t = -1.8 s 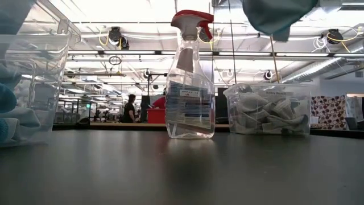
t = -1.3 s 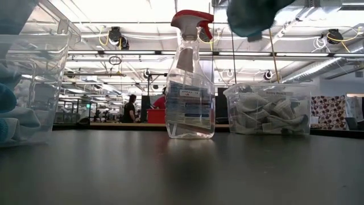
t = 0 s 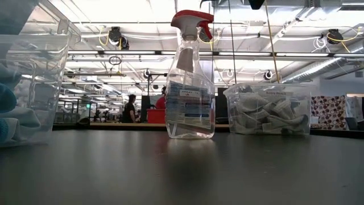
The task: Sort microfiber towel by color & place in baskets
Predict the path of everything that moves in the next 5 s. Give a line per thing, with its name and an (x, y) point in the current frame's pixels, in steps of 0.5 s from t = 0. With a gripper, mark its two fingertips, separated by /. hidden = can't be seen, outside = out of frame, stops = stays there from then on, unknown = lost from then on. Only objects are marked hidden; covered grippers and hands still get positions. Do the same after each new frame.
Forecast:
light blue microfiber towel: (10, 24) (10, 23) (9, 22) (8, 21) (8, 21) (7, 19) (3, 14) hidden hidden hidden hidden

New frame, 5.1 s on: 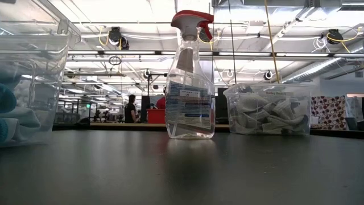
light blue microfiber towel: hidden (2, 47) (8, 47) (9, 51) (8, 59) (7, 72) (8, 76) (10, 73) stops

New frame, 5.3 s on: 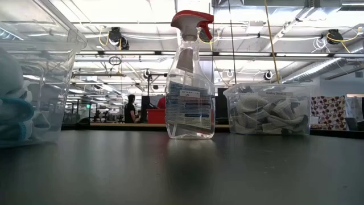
teal microfiber towel: hidden hidden hidden (361, 38) (323, 30) hidden hidden hidden hidden hidden hidden

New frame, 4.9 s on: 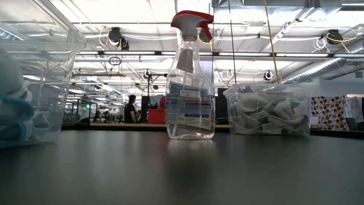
teal microfiber towel: hidden hidden (14, 18) (17, 41) (22, 47) (30, 45) (33, 53) (34, 60) (32, 69) (33, 63) (33, 61)
light blue microfiber towel: (10, 73) (10, 73) (10, 73) (11, 76) (13, 79) (13, 79) (14, 82) (15, 87) stops

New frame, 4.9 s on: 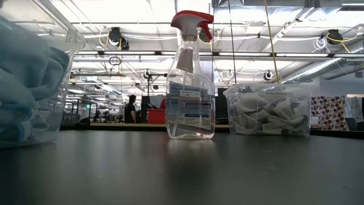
robot's left gripper: outside outside outside (88, 16)/(89, 7) (85, 40)/(86, 32) (82, 50)/(82, 41) (85, 59)/(85, 49) (89, 65)/(88, 55) stops
robot's right gripper: outside outside outside outside/(308, 11) (311, 19)/(308, 32) (302, 52)/(303, 63) (295, 63)/(299, 75) stops

